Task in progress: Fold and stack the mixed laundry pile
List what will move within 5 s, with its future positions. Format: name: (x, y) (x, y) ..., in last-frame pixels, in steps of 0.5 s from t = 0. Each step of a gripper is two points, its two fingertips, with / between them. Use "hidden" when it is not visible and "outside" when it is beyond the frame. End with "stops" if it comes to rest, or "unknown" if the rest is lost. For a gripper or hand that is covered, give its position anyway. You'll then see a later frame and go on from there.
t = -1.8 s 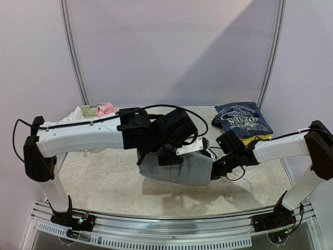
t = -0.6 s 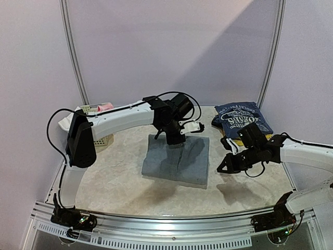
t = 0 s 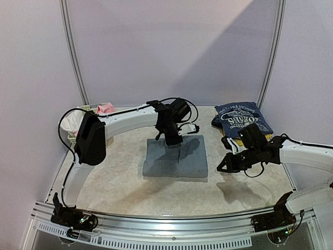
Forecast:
robot's left gripper: (176, 140)/(176, 140) (175, 140)/(176, 142) (174, 132)/(179, 143) (158, 126)/(167, 137) (158, 151)/(165, 160) (165, 161)/(172, 169) (167, 166)/(174, 174) (168, 165)/(174, 172) (163, 161)/(169, 168) (156, 167)/(163, 174) (154, 167)/(160, 173)
robot's right gripper: (218, 169)/(219, 169) (216, 169)/(217, 169) (208, 165)/(209, 165) (195, 163)/(196, 164) (188, 166)/(189, 166) (186, 171)/(187, 171) (189, 175)/(190, 175) (189, 175)/(190, 175) (182, 158)/(183, 158) (184, 143)/(185, 143) (189, 149)/(190, 149)

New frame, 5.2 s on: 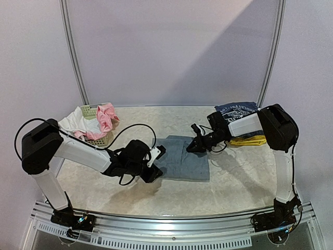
robot's left gripper: (155, 168)/(162, 174) (159, 161)/(166, 166) (163, 139)/(170, 144) (156, 142)/(162, 144) (156, 144)/(160, 146) (151, 142)/(158, 145) (151, 132)/(161, 140) (177, 156)/(181, 171) (195, 172)/(194, 185) (198, 171)/(197, 179) (196, 174)/(196, 175)
robot's right gripper: (188, 150)/(189, 150) (188, 148)/(189, 148) (189, 137)/(190, 137) (188, 164)/(190, 164) (191, 174)/(192, 174) (192, 171)/(194, 171) (191, 152)/(199, 152) (210, 142)/(225, 147) (221, 142)/(236, 149) stops

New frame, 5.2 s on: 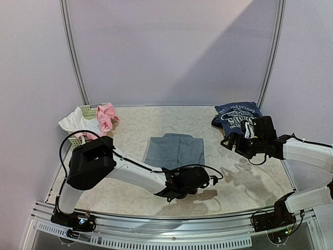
grey folded garment: (174, 157) (172, 156) (170, 156) (170, 155) (171, 155) (171, 155) (172, 156) (173, 155) (179, 153) (186, 149) (200, 136)
robot's left gripper: (193, 174)/(193, 174) (190, 173)/(190, 173) (188, 171)/(188, 171) (187, 167)/(187, 167) (188, 166)/(188, 166) (187, 166)/(187, 166) (188, 167)/(190, 171) (182, 165)/(188, 187) (166, 163)/(176, 184) (146, 154)/(162, 171) (144, 154)/(160, 171)
robot's right gripper: (221, 143)/(236, 150) (213, 146)/(225, 156) (205, 142)/(215, 153) (195, 147)/(205, 158) (189, 144)/(197, 156) (187, 145)/(191, 153) (188, 147)/(188, 149) (188, 149)/(188, 150) (191, 147)/(191, 147) (197, 137)/(197, 137) (207, 120)/(207, 120)

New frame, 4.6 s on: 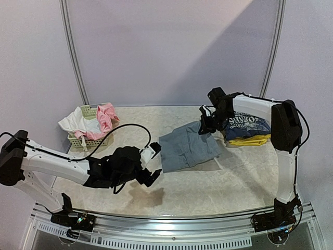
grey folded garment: (188, 147) (204, 132) (217, 122) (233, 111) (240, 110) (242, 111) (243, 113) (243, 115) stops
robot's left gripper: (145, 153)/(161, 170) (144, 155)/(160, 171) (145, 155)/(161, 172) (146, 156)/(162, 173) (147, 158)/(162, 175) stops
robot's right gripper: (200, 133)/(201, 133) (210, 114)/(211, 114) (219, 103)/(220, 103) (234, 94)/(234, 94) (245, 89)/(246, 89) (247, 94)/(247, 94) (252, 94)/(253, 94) (253, 102)/(254, 102) (252, 107)/(259, 104) (251, 97)/(267, 95) (250, 99)/(262, 101)

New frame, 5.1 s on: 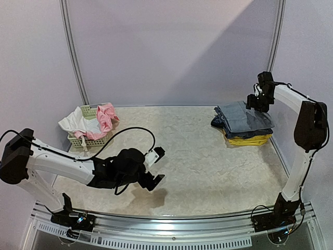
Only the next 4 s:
robot's left gripper: (149, 159)/(163, 176) (150, 158)/(164, 175) (154, 157)/(168, 174) (153, 156)/(168, 172) (150, 155)/(165, 171) (142, 153)/(159, 169) (135, 146)/(153, 161) (112, 136)/(132, 146) (107, 135)/(127, 143)
robot's right gripper: (247, 107)/(258, 109) (244, 103)/(258, 106) (242, 106)/(256, 110) (241, 102)/(256, 106) (232, 100)/(248, 102) (226, 112)/(244, 112) (230, 124)/(247, 125) (233, 126)/(249, 127) (235, 124)/(251, 125)

